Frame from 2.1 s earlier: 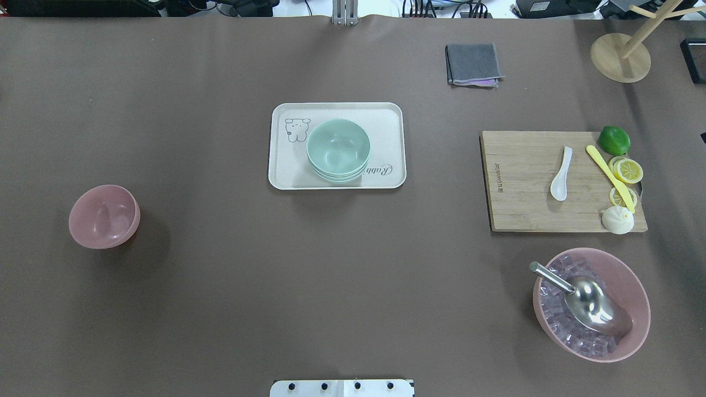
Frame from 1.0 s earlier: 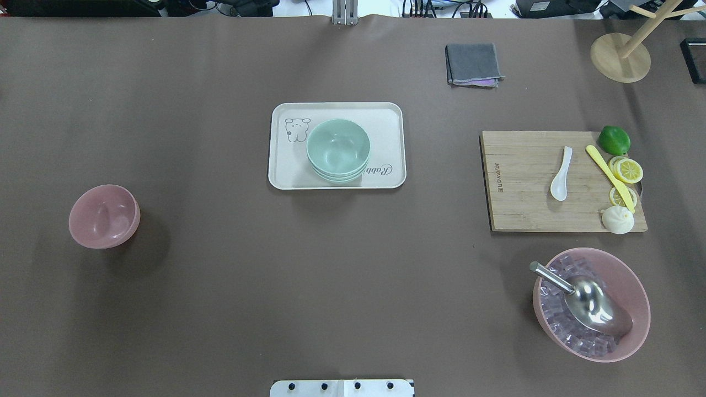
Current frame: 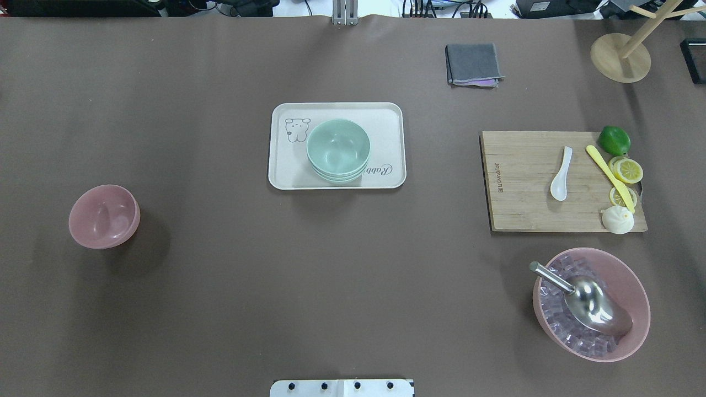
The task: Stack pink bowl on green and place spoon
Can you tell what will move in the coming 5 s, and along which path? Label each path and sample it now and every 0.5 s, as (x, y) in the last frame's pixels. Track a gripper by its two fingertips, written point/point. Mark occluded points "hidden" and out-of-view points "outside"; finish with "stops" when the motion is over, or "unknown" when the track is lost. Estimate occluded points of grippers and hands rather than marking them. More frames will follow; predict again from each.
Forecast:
small pink bowl: (105, 216) (105, 216) (105, 216) (105, 216) (106, 216) (131, 203) (193, 167) (287, 136) (336, 131) (347, 129) (347, 129)
robot's left gripper: outside outside outside (37, 196)/(70, 197) (73, 215)/(90, 215) (94, 210)/(95, 210) (165, 168)/(166, 168) (253, 147)/(255, 147) (303, 141)/(304, 140) (312, 140)/(313, 139) (313, 140)/(314, 140)
robot's right gripper: outside outside outside (653, 139)/(693, 140) (625, 139)/(665, 139) (619, 138)/(659, 137) (580, 140)/(621, 137) (565, 151)/(604, 153) (554, 163)/(593, 169) (545, 167)/(583, 174) (543, 165)/(576, 172)

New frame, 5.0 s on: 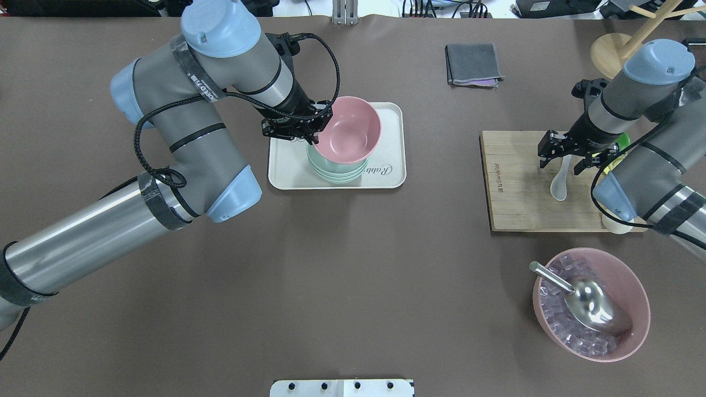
small pink bowl: (347, 129) (344, 134) (340, 140) stops
white ceramic spoon: (560, 178) (538, 161) (516, 145) (463, 132) (381, 122) (346, 133) stops
robot's left gripper: (313, 140)/(314, 139) (313, 141)/(315, 141) (306, 142)/(311, 140) (258, 155)/(296, 149) (175, 164)/(213, 161) (164, 164)/(202, 162) (165, 163)/(204, 161) (133, 157)/(172, 157) (3, 167)/(41, 180) outside outside
robot's right gripper: (543, 165)/(576, 172) (553, 170)/(563, 172) (534, 147)/(537, 147) (457, 99)/(460, 100) (374, 99)/(377, 100) (349, 108)/(358, 115) (396, 104)/(431, 125) (514, 105)/(551, 115) (637, 129)/(674, 124) (694, 121)/outside (692, 114)/outside

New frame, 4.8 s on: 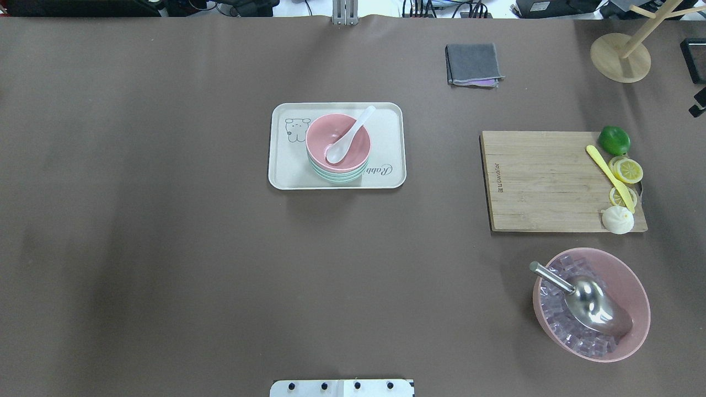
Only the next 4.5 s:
robot's right gripper: (696, 114)/outside (693, 114)/outside outside outside outside outside outside outside stops

